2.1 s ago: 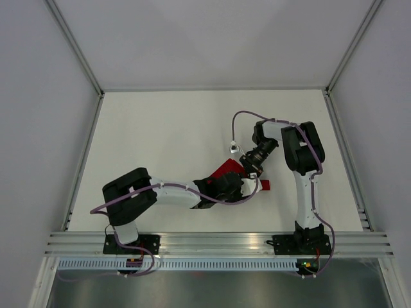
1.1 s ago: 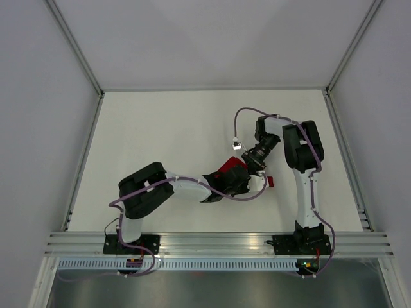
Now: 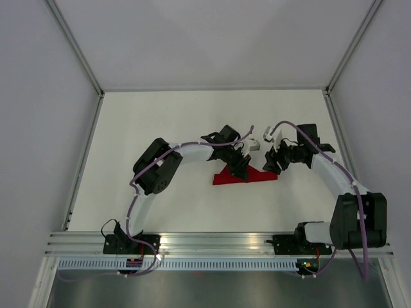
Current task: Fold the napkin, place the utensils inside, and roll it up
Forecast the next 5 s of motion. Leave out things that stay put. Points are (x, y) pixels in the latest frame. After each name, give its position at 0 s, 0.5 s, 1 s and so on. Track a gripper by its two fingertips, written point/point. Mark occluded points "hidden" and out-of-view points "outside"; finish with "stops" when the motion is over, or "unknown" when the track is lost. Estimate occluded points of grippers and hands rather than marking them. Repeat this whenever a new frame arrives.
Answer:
robot's left gripper: (246, 178)/(247, 180) (243, 182)/(244, 183) (242, 186)/(243, 187) (238, 182)/(241, 184) (220, 161)/(225, 164) (204, 158)/(211, 163) (233, 172)/(239, 181) (240, 180)/(243, 190) (244, 182)/(245, 187) stops
robot's right gripper: (263, 168)/(268, 158) (249, 194)/(251, 179) (246, 188)/(248, 177) (246, 185)/(246, 182) (247, 185)/(247, 182) (248, 184)/(247, 182) (248, 186)/(248, 185) (248, 186)/(248, 185) (249, 187)/(249, 186) (249, 185)/(249, 181) (246, 159)/(249, 152)

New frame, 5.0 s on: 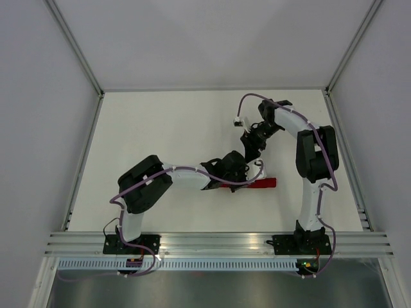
red cloth napkin: (243, 182) (243, 180) (241, 180) (239, 181) (238, 181) (236, 180) (232, 177) (228, 176) (230, 178) (232, 180) (227, 177)
robot's left gripper: (246, 183)/(246, 186) (244, 180)/(245, 183) (242, 181)/(243, 182) (241, 183)/(242, 184) (238, 177)/(241, 180) (217, 138)/(223, 141) (191, 158)/(200, 157) (208, 169)/(217, 170) (215, 168)/(224, 171) (220, 171)/(228, 176) (212, 170)/(222, 171)
robot's right gripper: (246, 162)/(248, 154) (261, 154)/(267, 144) (251, 186)/(255, 169) (244, 187)/(245, 175) (244, 183)/(244, 180) (242, 184)/(242, 181) (238, 181)/(239, 179) (229, 181)/(230, 179) (233, 182)/(233, 182) (233, 184)/(234, 184) (227, 181)/(228, 182)

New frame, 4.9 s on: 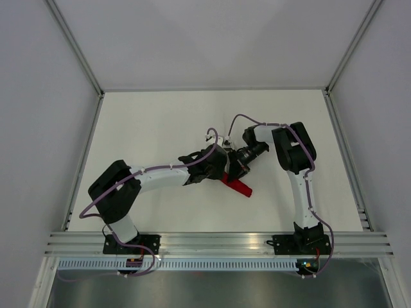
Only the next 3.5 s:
red cloth napkin: (227, 178) (222, 169) (217, 161) (218, 157) stops
robot's left gripper: (212, 170)/(222, 172) (208, 163)/(218, 163) (209, 154)/(218, 154) (212, 149)/(221, 150) (213, 148)/(221, 150) (215, 142)/(224, 144) (208, 132)/(217, 134) (174, 135)/(185, 135)
robot's right gripper: (228, 182)/(229, 182) (220, 173)/(221, 174) (217, 163)/(221, 166) (220, 158)/(226, 159) (222, 150)/(228, 149) (227, 151)/(233, 150) (232, 147)/(239, 146) (268, 131)/(278, 129)

